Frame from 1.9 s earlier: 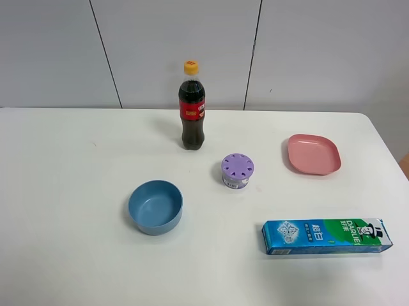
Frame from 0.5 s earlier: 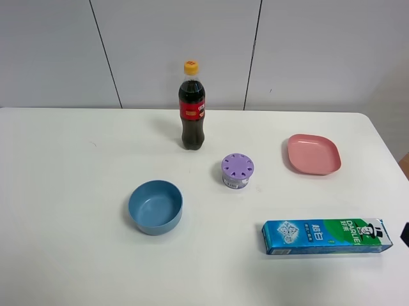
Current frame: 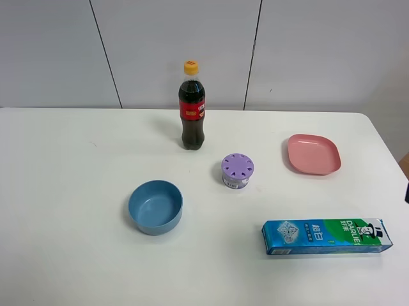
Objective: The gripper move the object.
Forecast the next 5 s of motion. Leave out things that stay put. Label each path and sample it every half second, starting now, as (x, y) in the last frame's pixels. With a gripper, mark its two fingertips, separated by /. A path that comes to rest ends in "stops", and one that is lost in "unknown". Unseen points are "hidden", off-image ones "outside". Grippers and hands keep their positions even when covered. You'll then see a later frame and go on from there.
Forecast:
purple-lidded air freshener jar: (237, 171) (237, 171) (237, 171) (237, 171) (237, 171) (237, 171) (237, 171) (237, 171) (236, 171) (255, 161) (288, 149)
black robot gripper: (405, 200)/(408, 196) (344, 140)/(406, 134) (271, 155)/(321, 142) (228, 165)/(271, 148) (223, 169)/(263, 152) (220, 175)/(258, 158) (219, 185)/(258, 167) (220, 189)/(257, 171) (223, 185)/(251, 172) (240, 175)/(271, 160) (271, 162)/(304, 148)

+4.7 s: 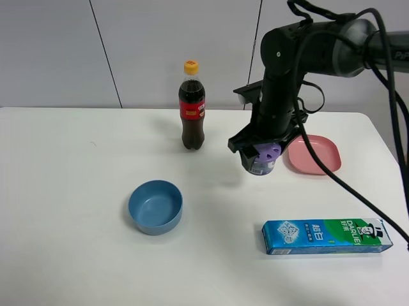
purple-lidded air freshener jar: (263, 157) (307, 143) (342, 136) (346, 150) (332, 151) (324, 148) (318, 148) (315, 150) stops
black robot gripper: (247, 170)/(279, 155) (289, 155)/(324, 143) (323, 146)/(359, 138) (327, 158)/(362, 153) (315, 158)/(347, 157) (307, 154)/(338, 155) (302, 153)/(332, 155) (300, 150)/(335, 152) (314, 134)/(360, 136) (344, 114)/(400, 115) (392, 99)/(408, 101)

